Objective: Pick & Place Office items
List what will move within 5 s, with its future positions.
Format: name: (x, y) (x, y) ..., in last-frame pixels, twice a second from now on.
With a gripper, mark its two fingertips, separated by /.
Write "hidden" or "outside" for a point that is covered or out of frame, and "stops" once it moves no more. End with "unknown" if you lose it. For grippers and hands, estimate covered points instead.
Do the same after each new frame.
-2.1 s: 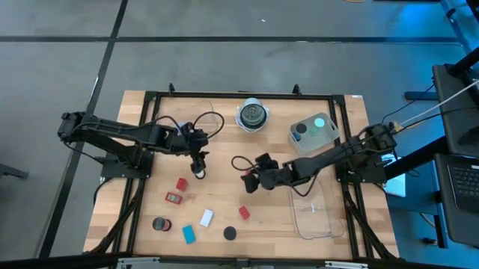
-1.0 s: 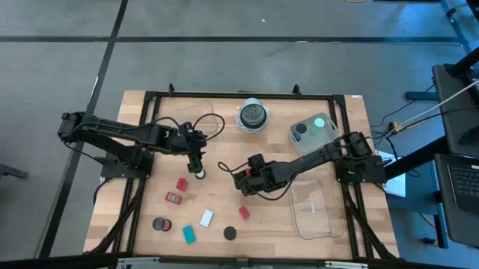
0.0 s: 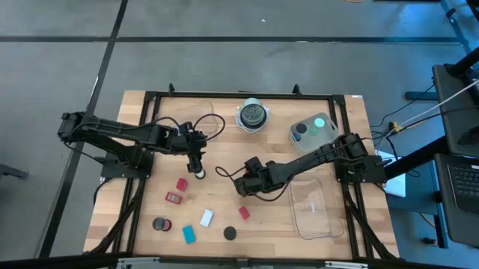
robot's left gripper: (203, 143)/(205, 152) (203, 143)/(205, 152) (203, 141)/(205, 151) (203, 140)/(205, 149) (203, 140)/(205, 149) (203, 140)/(205, 149) (213, 143)/(215, 152) (233, 156)/(231, 165) (237, 150)/(235, 159) (239, 150)/(237, 159) (239, 149)/(236, 163)
robot's right gripper: (246, 175)/(251, 173) (239, 163)/(243, 161) (233, 151)/(237, 148) (233, 154)/(237, 150) (233, 159)/(236, 153) (233, 159)/(236, 151) (247, 153)/(254, 139) (264, 156)/(271, 143) stops

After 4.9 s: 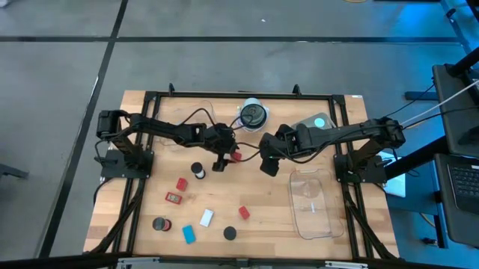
red block: (236, 157) (236, 157) (236, 156) (232, 146) (216, 132) (197, 125) stops
robot's left gripper: (239, 149)/(236, 162) (240, 151)/(237, 163) (240, 151)/(237, 162) (241, 149)/(241, 154) (213, 122)/(216, 127) (197, 125)/(200, 128) (198, 123)/(201, 126) (197, 121)/(201, 125) (198, 115)/(203, 120) (208, 135)/(210, 140) (187, 185)/(190, 189)

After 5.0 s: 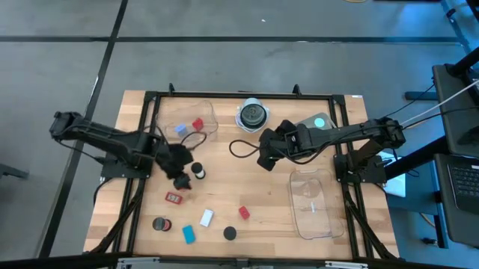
red block: (182, 184) (182, 184) (182, 184) (182, 184) (182, 184) (182, 184) hidden hidden hidden (179, 159) hidden
robot's left gripper: (187, 185)/(190, 189) (177, 180)/(182, 185) (180, 176)/(185, 180) (195, 175)/(199, 179) (184, 175)/(190, 179) (178, 168)/(187, 175) (177, 173)/(188, 182) (177, 180)/(188, 189) (180, 183)/(185, 187) (177, 157)/(181, 160) (170, 123)/(175, 126)

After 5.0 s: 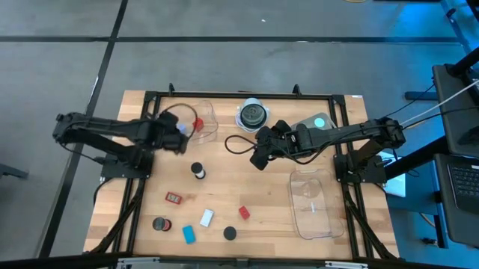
red block: hidden hidden (191, 126) hidden (181, 137) hidden hidden (181, 136) stops
robot's left gripper: (170, 123)/(175, 126) (177, 122)/(182, 125) (186, 131)/(190, 134) (180, 134)/(185, 138) (185, 125)/(191, 131) (197, 131)/(201, 137) (199, 152)/(202, 159) (188, 153)/(192, 160) (186, 155)/(189, 163) (190, 161)/(192, 174) (190, 159)/(192, 173)
robot's right gripper: (254, 147)/(263, 135) (253, 147)/(263, 135) (253, 147)/(262, 135) (253, 147)/(262, 135) (253, 147)/(262, 135) (253, 147)/(262, 135) (253, 147)/(262, 135) (246, 143)/(256, 132) (242, 144)/(252, 132) stops

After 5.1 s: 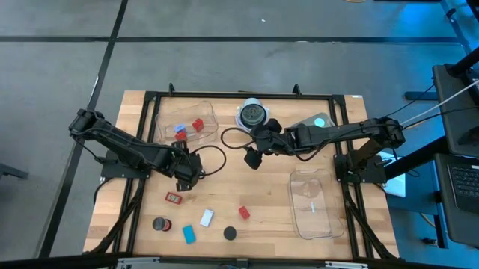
white bottle with black cap: (198, 170) (198, 170) (199, 170) (201, 169) (222, 159) (242, 150) (246, 148) stops
robot's left gripper: (190, 159)/(192, 173) (192, 161)/(194, 174) (198, 160)/(199, 173) (198, 162)/(199, 172) (217, 148)/(219, 158) (244, 139)/(245, 149) (248, 139)/(248, 150) (246, 135)/(247, 148) (220, 131)/(222, 142) (198, 134)/(202, 143) (194, 133)/(199, 143)
robot's right gripper: (244, 147)/(252, 135) (245, 147)/(253, 135) (244, 151)/(252, 139) (244, 151)/(252, 139) (246, 159)/(252, 146) (254, 159)/(259, 146) (256, 159)/(262, 146) (258, 159)/(263, 146) (256, 152)/(262, 138) (248, 149)/(255, 133) (242, 140)/(255, 128)

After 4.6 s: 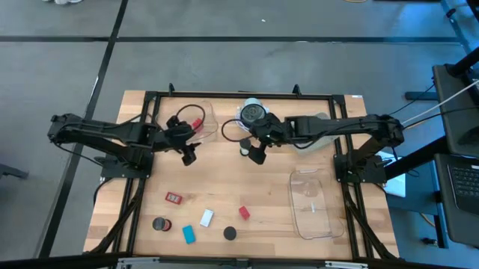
robot's right gripper: (246, 148)/(254, 131) (242, 139)/(255, 129) (238, 140)/(252, 130) (237, 148)/(251, 137) (238, 146)/(253, 137) (237, 148)/(252, 139) (237, 146)/(251, 138) (239, 145)/(248, 140) (240, 146)/(248, 140) (264, 137)/(273, 130) (305, 126)/(315, 123)

